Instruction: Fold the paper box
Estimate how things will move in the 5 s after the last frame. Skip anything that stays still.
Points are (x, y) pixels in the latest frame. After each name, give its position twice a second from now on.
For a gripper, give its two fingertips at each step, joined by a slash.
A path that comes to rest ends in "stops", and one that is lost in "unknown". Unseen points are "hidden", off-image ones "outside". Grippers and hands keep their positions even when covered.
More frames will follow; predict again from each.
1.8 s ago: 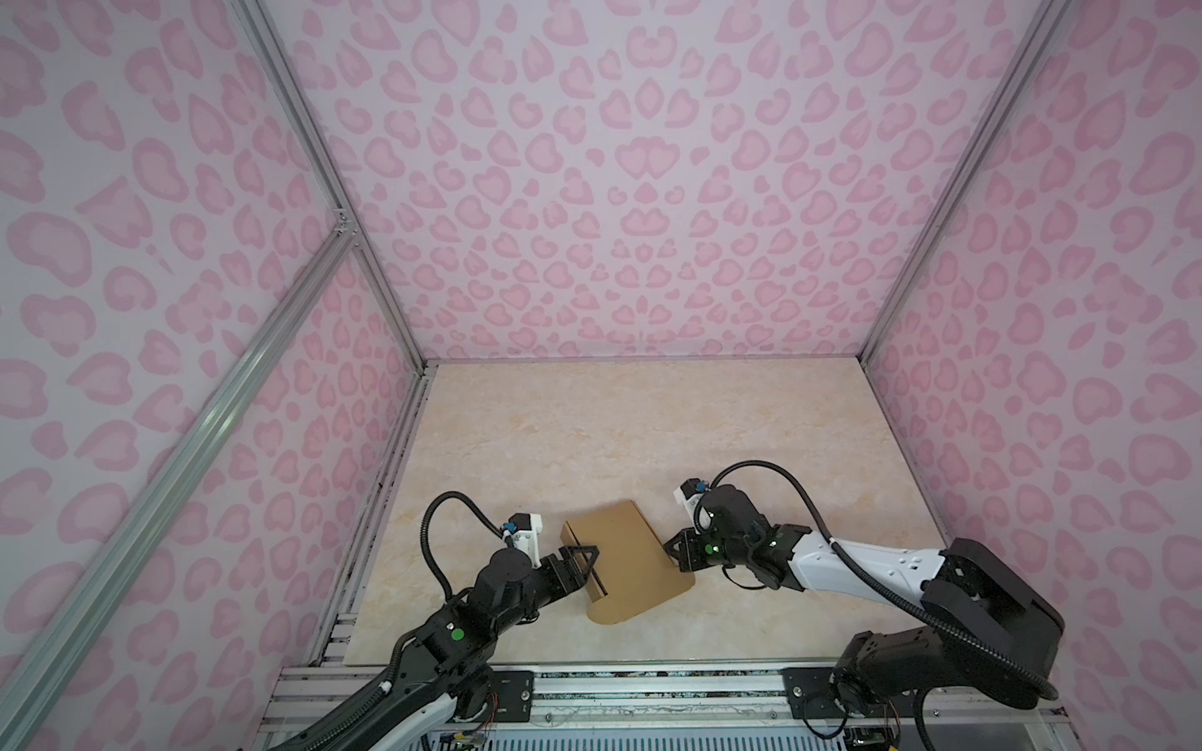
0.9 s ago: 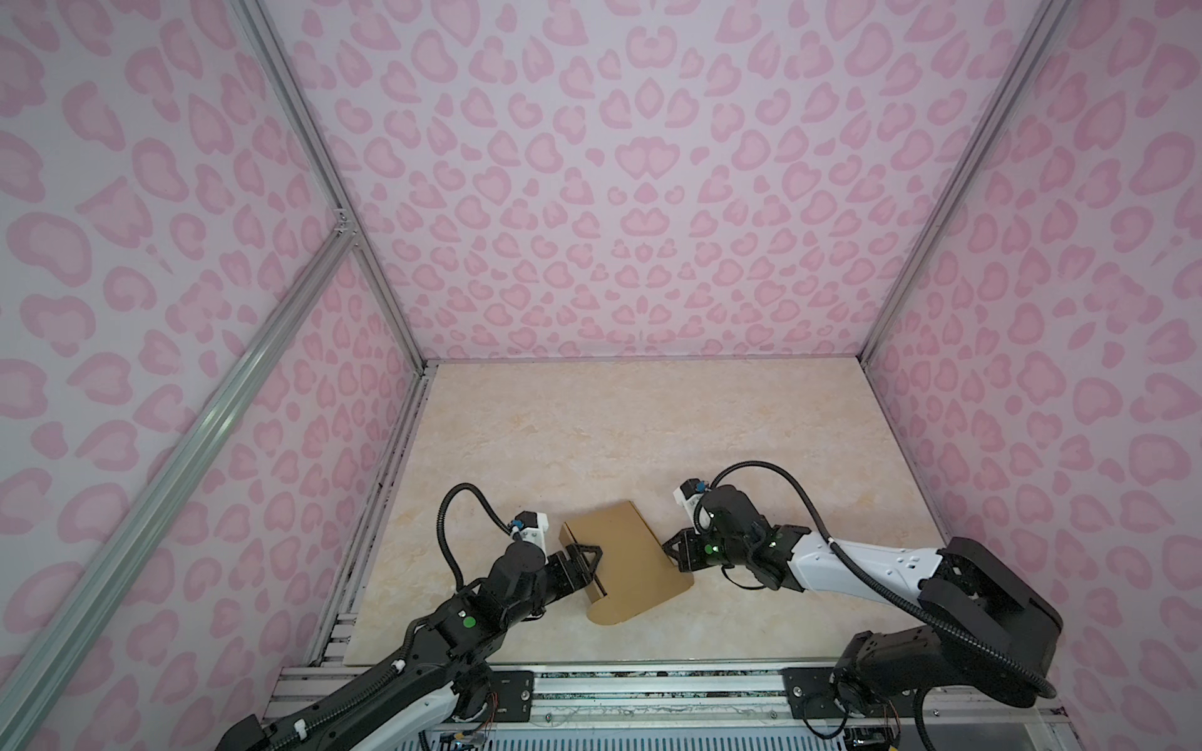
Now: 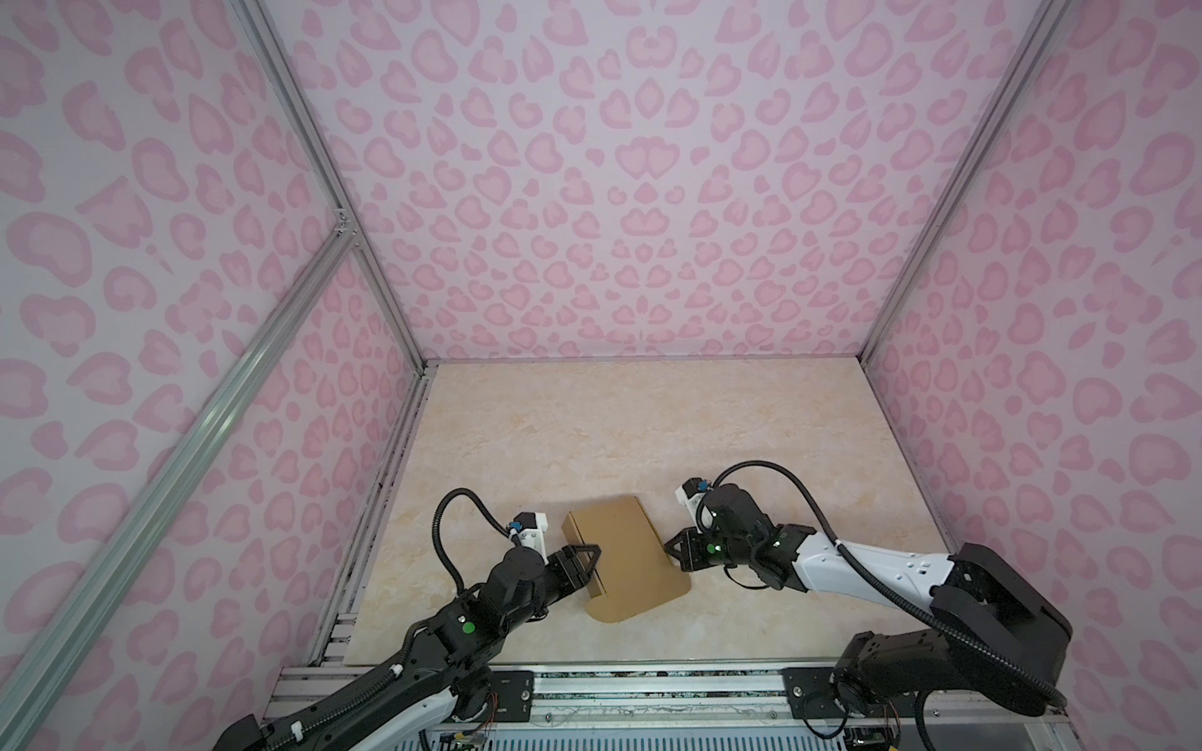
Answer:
brown cardboard box: (627, 558) (625, 539) (619, 522) (614, 513) (613, 513) (611, 511) (608, 509) (629, 524) (668, 541) (689, 550) (695, 554)
robot's left gripper: (581, 560)/(599, 550) (581, 550)/(594, 539) (574, 529)/(583, 514) (574, 525)/(582, 509) (572, 525)/(579, 508) (572, 527)/(579, 511) (571, 527)/(579, 508) (554, 520)/(565, 501) (537, 548)/(554, 529) (543, 559)/(560, 540) (546, 560)/(563, 541)
robot's right gripper: (665, 549)/(665, 549) (677, 524)/(693, 523) (698, 518)/(709, 525) (677, 526)/(687, 538) (649, 530)/(658, 543) (631, 520)/(635, 532) (628, 515)/(631, 525) (644, 497)/(653, 506) (676, 528)/(697, 527) (681, 540)/(705, 529) (675, 542)/(701, 528)

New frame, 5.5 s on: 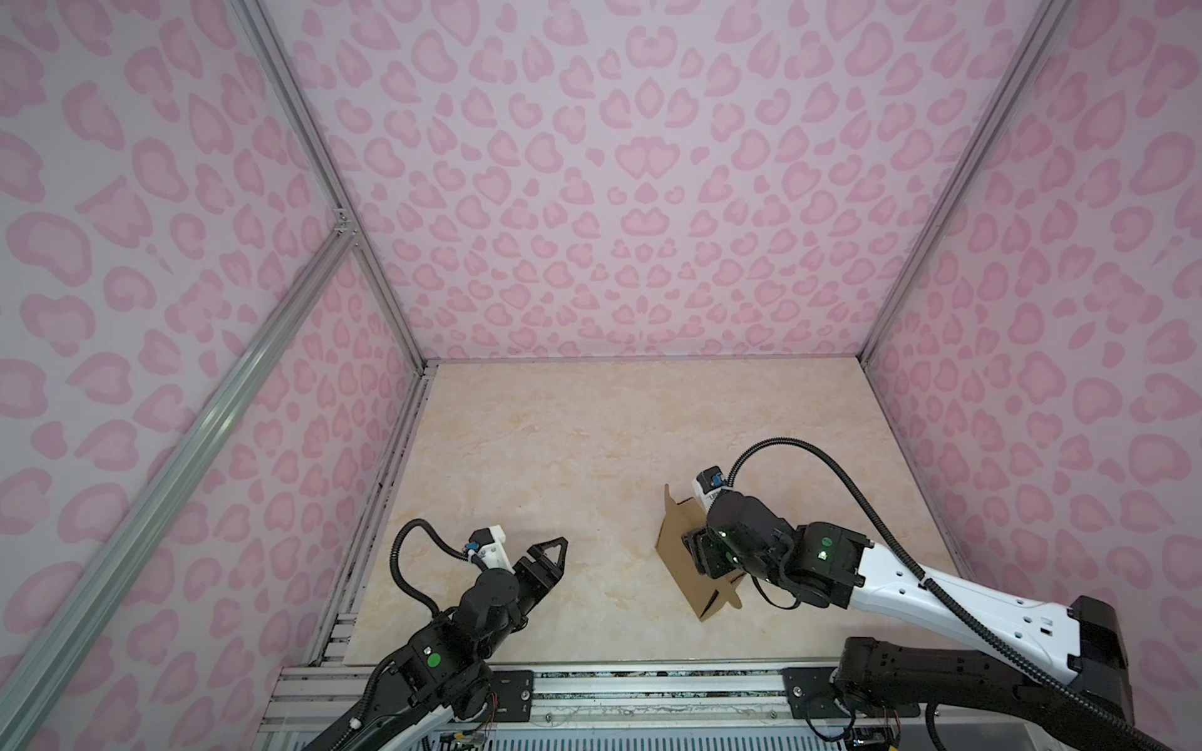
robot's left gripper: (547, 560)/(565, 541) (548, 561)/(565, 541) (552, 561)/(569, 541) (575, 555)/(594, 535) (619, 549)/(640, 532) (642, 551)/(663, 536) stops
robot's right gripper: (684, 539)/(713, 525) (688, 535)/(719, 522) (681, 540)/(711, 528) (675, 541)/(704, 530) (675, 543)/(703, 534) (675, 545)/(703, 537) (674, 542)/(701, 537) (684, 536)/(712, 532) (689, 542)/(717, 539) (680, 551)/(706, 549) (700, 558)/(727, 560)

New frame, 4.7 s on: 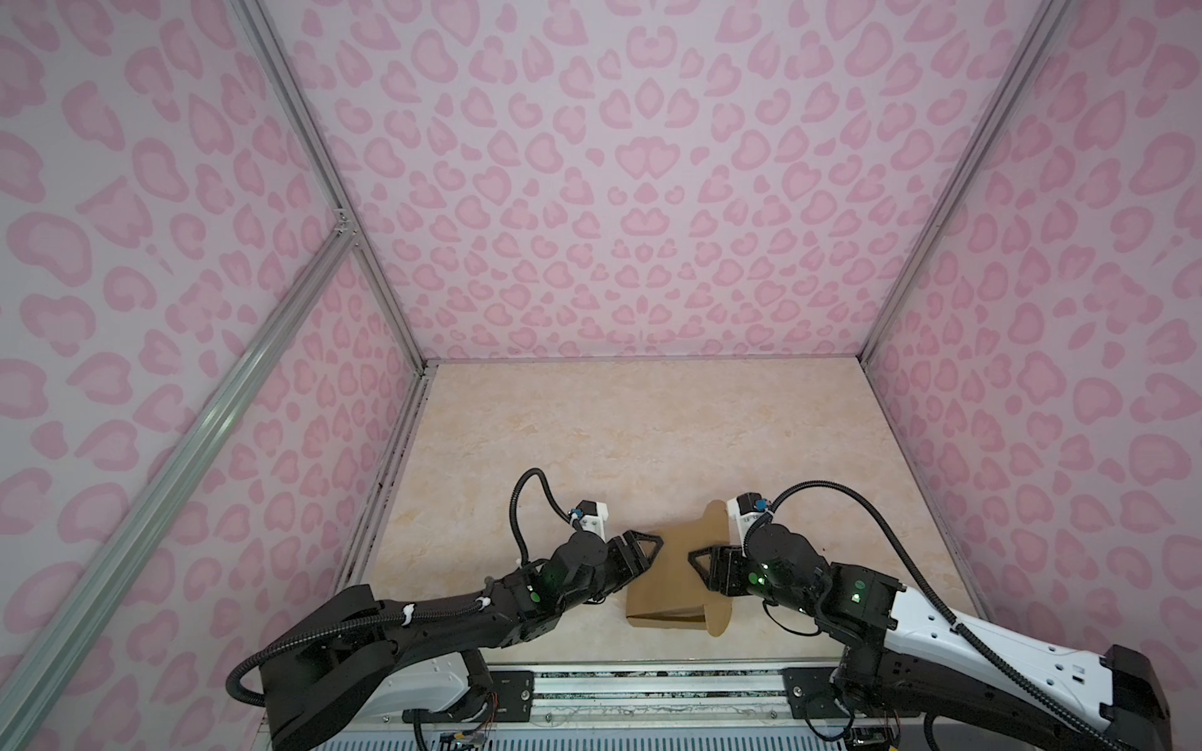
brown cardboard box: (678, 573) (695, 578) (697, 582) (686, 575) (687, 575) (687, 574) (684, 569) (676, 562) (668, 554) stops
robot's left gripper: (641, 557)/(662, 542) (640, 559)/(661, 544) (642, 553)/(666, 542) (629, 554)/(659, 549) (634, 552)/(666, 554) (638, 561)/(670, 567) (636, 536)/(667, 545) (617, 482)/(649, 491) (607, 557)/(636, 563) (621, 578)/(649, 582) (636, 588)/(664, 590)
robot's right gripper: (690, 557)/(716, 556) (713, 565)/(741, 569) (720, 580)/(748, 586) (706, 565)/(735, 571) (744, 554)/(770, 559) (740, 570)/(763, 574) (724, 578)/(747, 582) (705, 571)/(730, 571) (726, 559)/(753, 557) (709, 553)/(734, 549) (703, 560)/(727, 556)

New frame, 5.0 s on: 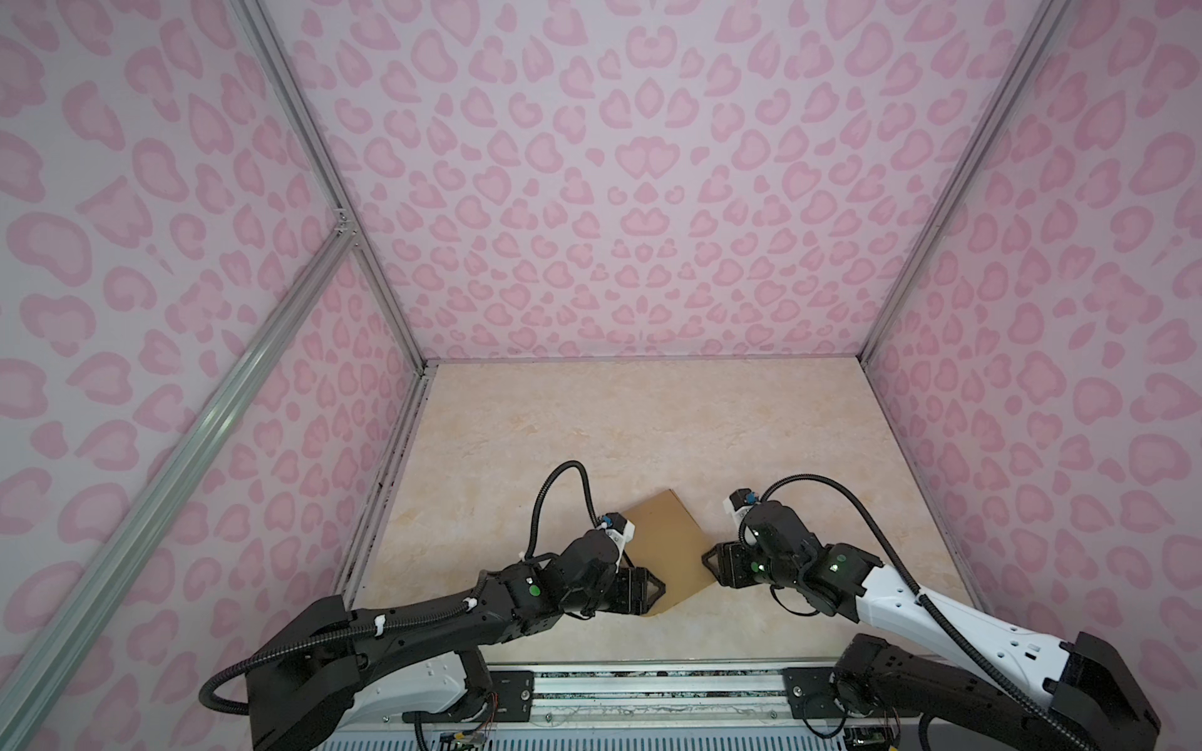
robot's right gripper: (703, 560)/(727, 556) (698, 570)/(720, 566) (698, 571)/(718, 568) (698, 573)/(716, 570) (698, 573)/(715, 570) (697, 574)/(713, 571) (695, 576)/(711, 574) stops

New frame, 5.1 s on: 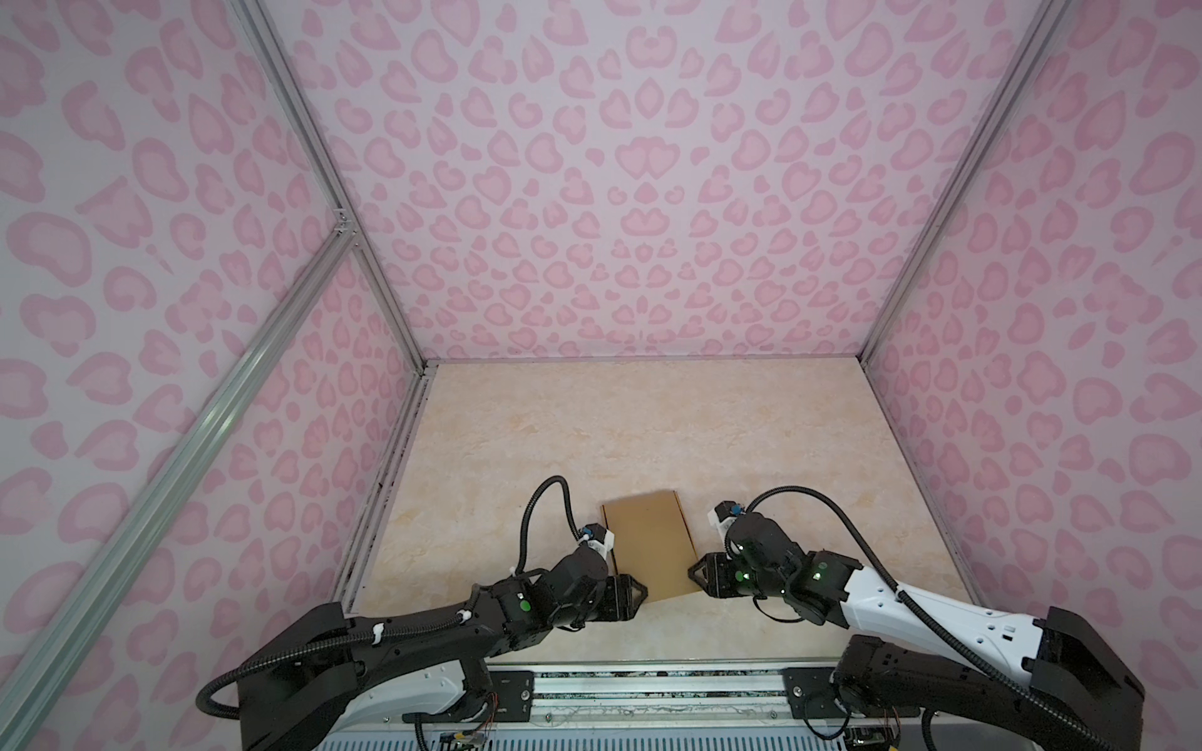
robot's left gripper: (619, 594)/(646, 593) (616, 596)/(643, 595) (616, 596)/(643, 595) (614, 595)/(641, 594) (614, 595)/(640, 594) (612, 591)/(638, 590) (597, 573)/(624, 572) (587, 531)/(616, 531) stops

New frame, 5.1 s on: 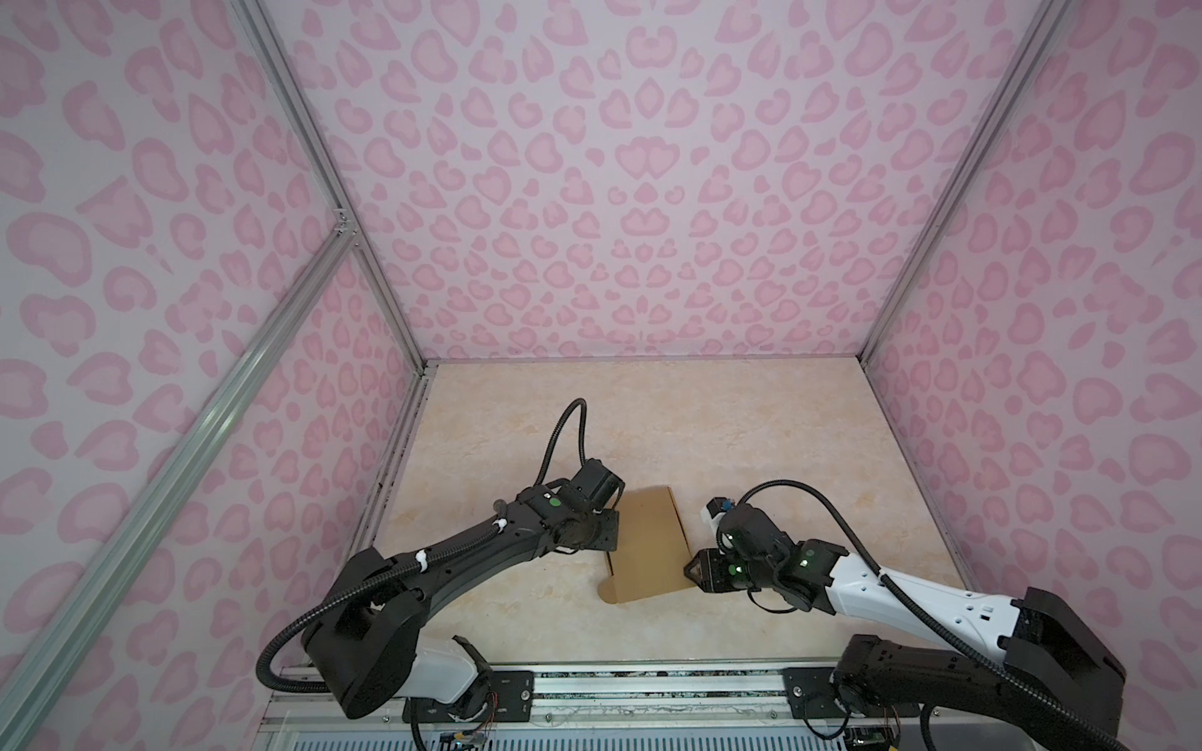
robot's left gripper: (589, 531)/(615, 533) (589, 554)/(614, 550) (601, 579)/(624, 574) stops

